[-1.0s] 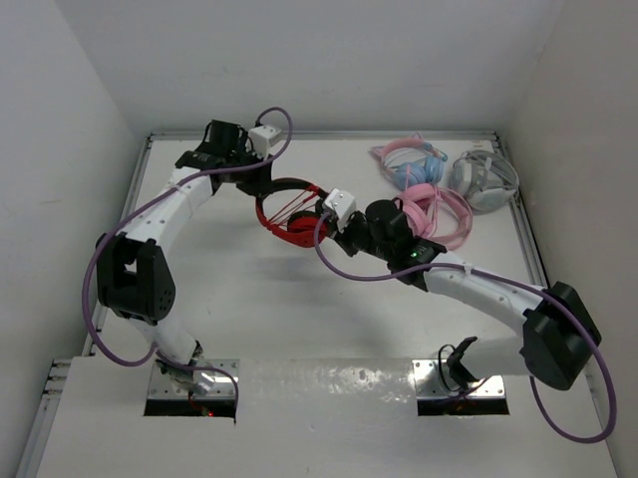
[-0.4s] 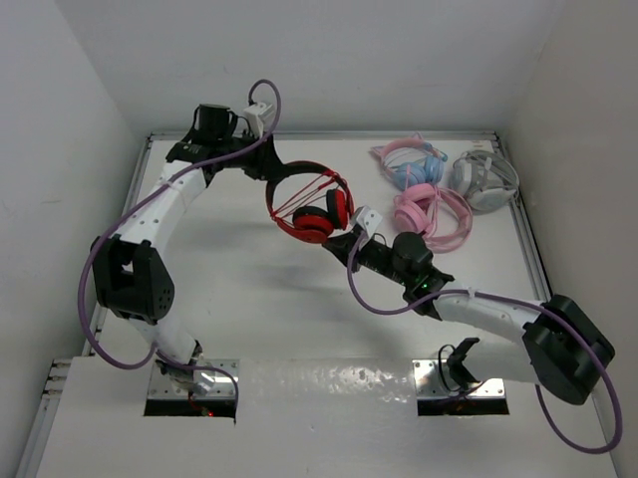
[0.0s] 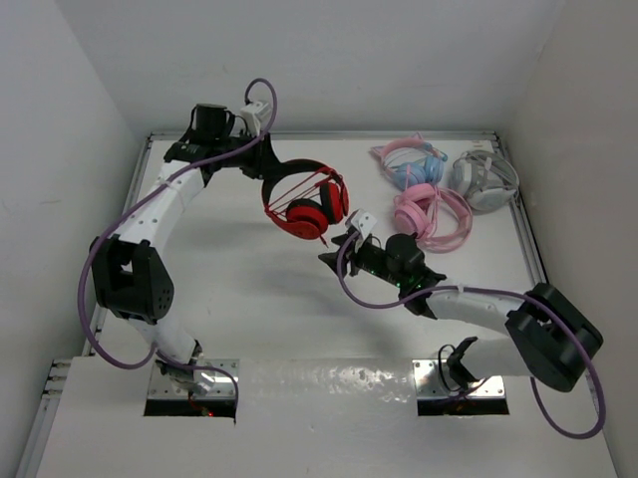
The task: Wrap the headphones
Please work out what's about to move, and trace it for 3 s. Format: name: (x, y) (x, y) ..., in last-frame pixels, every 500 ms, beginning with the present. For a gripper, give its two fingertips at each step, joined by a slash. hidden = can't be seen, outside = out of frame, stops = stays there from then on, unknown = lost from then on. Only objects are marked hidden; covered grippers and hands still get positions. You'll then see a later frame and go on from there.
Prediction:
red and black headphones: (306, 200) (249, 189) (205, 180) (187, 172) stops
robot's left gripper: (284, 171)/(286, 171) (213, 168)/(215, 168) (159, 186)/(162, 185) (156, 182)/(158, 181) (142, 189)/(170, 176) (132, 213)/(169, 213) (156, 256)/(190, 254)
robot's right gripper: (319, 254)/(330, 240) (339, 272)/(363, 246) (348, 270)/(374, 245) (347, 267)/(374, 243) (347, 266)/(374, 242) (352, 269)/(380, 247) (356, 271)/(385, 250)

